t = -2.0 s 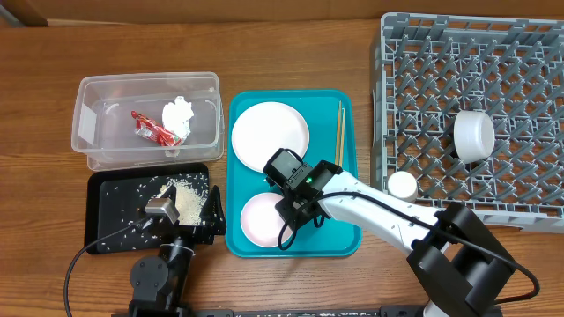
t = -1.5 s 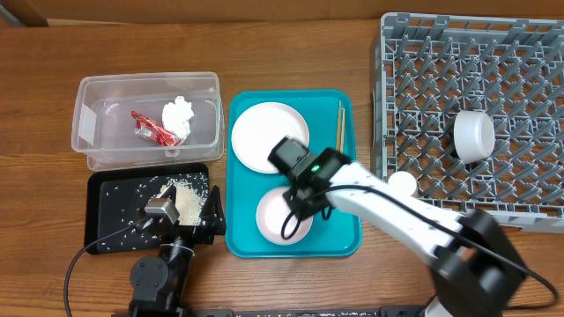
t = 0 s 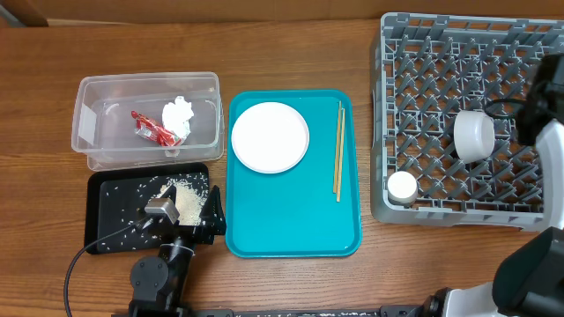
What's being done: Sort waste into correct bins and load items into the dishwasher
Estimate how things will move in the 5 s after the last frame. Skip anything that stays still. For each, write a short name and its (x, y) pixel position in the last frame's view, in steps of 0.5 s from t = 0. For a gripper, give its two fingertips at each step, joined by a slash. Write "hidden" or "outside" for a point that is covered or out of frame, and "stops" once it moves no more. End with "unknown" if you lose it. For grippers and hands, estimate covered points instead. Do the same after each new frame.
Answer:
small pink bowl: hidden (562, 114) (538, 114) (541, 116) (542, 121) (518, 125) (500, 128) stops
white bowl: (474, 136) (474, 136) (474, 136) (474, 136) (472, 136) (466, 136) hidden (463, 136) stops
robot's right gripper: outside outside (551, 124)/(551, 124) (562, 127)/outside (558, 126)/(558, 126) (519, 120)/(545, 117) (455, 81)/(490, 81) (356, 132)/(387, 126) (304, 153)/(330, 150) (306, 147)/(327, 148) (299, 145)/(314, 147)

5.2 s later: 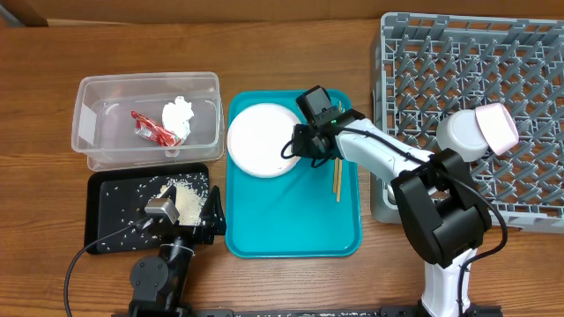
pale pink plate: (265, 140) (285, 141) (437, 64) (463, 56) (457, 66) stops
robot's right gripper: (304, 149)/(305, 149) (328, 142)/(328, 142) (483, 85)/(483, 85) (527, 71)/(527, 71) (491, 71)/(502, 73) (398, 90)/(434, 85) (322, 151)/(342, 145) (325, 155)/(342, 152) (332, 159)/(332, 159) (344, 127)/(344, 127) (397, 112)/(405, 112)

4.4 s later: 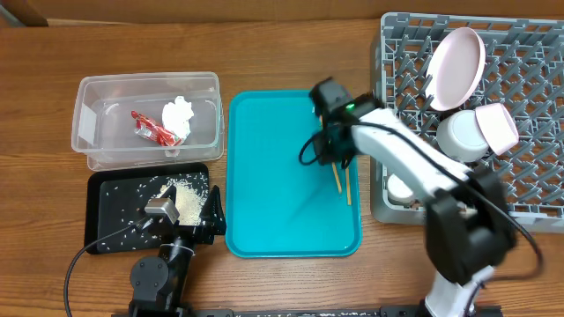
wooden chopstick: (346, 158) (346, 158) (346, 158) (346, 158) (346, 158) (344, 158) (349, 137) hidden hidden hidden hidden
robot's right gripper: (335, 149)/(335, 149) (403, 105)/(403, 105) (363, 126)/(382, 124) (340, 151)/(357, 149) (346, 157)/(356, 157) (345, 163)/(351, 162) (349, 169)/(349, 169) (389, 113)/(390, 113) (390, 120)/(414, 119) (339, 137)/(385, 124) (393, 162)/(447, 150)

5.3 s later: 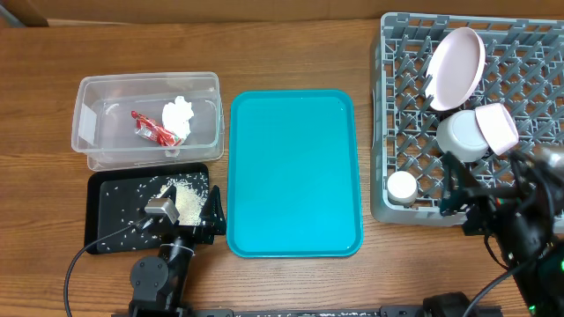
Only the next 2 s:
robot's right gripper: (449, 155)/(512, 153) (419, 183)/(469, 183) (407, 179)/(452, 177) stops

